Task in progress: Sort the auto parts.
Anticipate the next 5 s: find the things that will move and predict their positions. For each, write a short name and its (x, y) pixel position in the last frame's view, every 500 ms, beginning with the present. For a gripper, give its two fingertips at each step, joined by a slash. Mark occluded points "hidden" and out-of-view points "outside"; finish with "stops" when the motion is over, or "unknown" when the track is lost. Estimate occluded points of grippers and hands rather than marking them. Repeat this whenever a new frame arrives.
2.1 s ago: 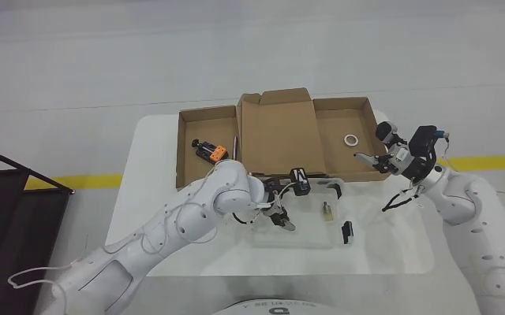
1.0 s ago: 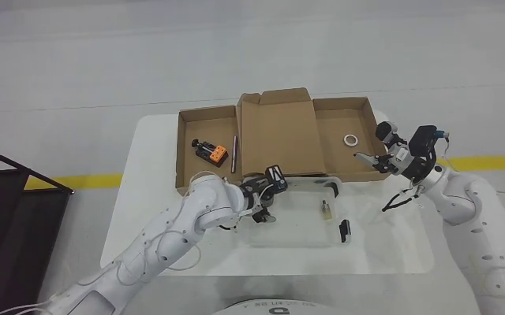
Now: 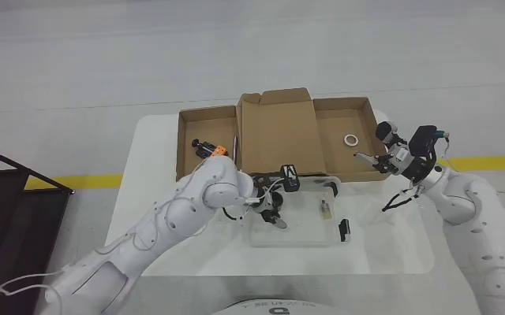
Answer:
robot's left gripper: (275, 186)/(285, 229) (277, 173)/(289, 216) (254, 148)/(277, 190) (211, 134)/(249, 157) stops
robot's right gripper: (355, 157)/(379, 123) (355, 157)/(379, 123) (355, 157)/(379, 123) (340, 165)/(362, 128) (315, 176)/(333, 137) (295, 236)/(292, 187) (291, 227)/(290, 193) (280, 211)/(285, 182) (275, 210)/(281, 185) (273, 208)/(276, 189) (273, 202)/(277, 185)

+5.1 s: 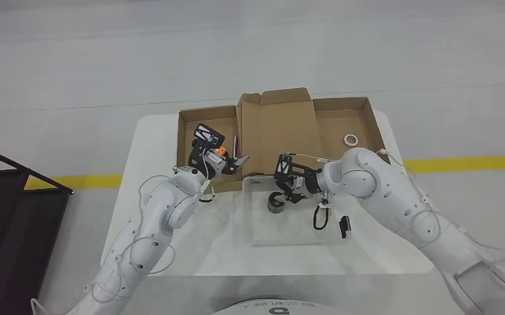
dark metal cylinder: (276, 202) (277, 207) (277, 212) (286, 209) (298, 196) (324, 156) (352, 129) (355, 140) stops
robot's right gripper: (273, 202)/(277, 185) (274, 203)/(279, 187) (274, 200)/(274, 199) (285, 199)/(285, 198) (298, 193)/(298, 193) (344, 129)/(344, 129) (360, 125)/(361, 125) (357, 134)/(363, 133) (343, 133)/(360, 127) (336, 165)/(347, 146) (331, 187)/(349, 143)

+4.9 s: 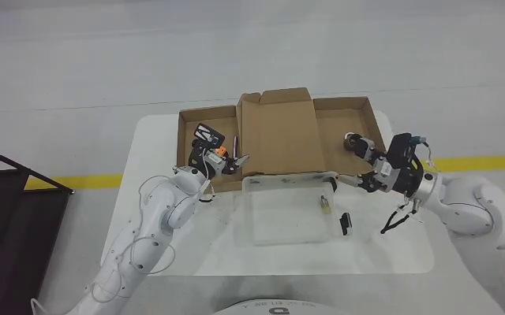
robot's right gripper: (336, 181)/(354, 142) (320, 208)/(334, 158) (314, 216)/(319, 173) (309, 217)/(308, 191) (312, 222)/(309, 198) (316, 224)/(312, 198) (322, 227)/(316, 192) (321, 222)/(317, 194) (313, 217)/(310, 200) (323, 227)/(316, 191) (326, 218)/(321, 193)

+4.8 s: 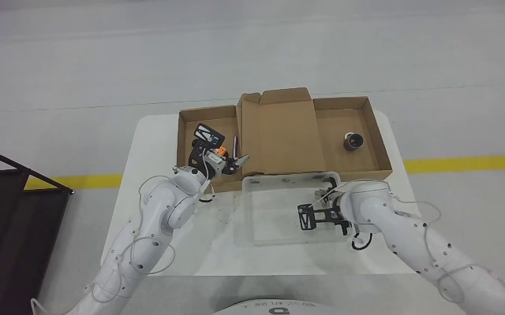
small brass-coloured part: (325, 202) (325, 200) (315, 201) (315, 197) (318, 195) (332, 154) (339, 131) (340, 122) (332, 144) (328, 152) (328, 152)
robot's right gripper: (326, 224)/(320, 189) (323, 211)/(321, 198) (310, 213)/(307, 198) (311, 204)/(311, 187) (314, 205)/(314, 187) (326, 162)/(330, 146) (330, 125)/(338, 115) (333, 119)/(342, 109) (342, 126)/(371, 96) stops

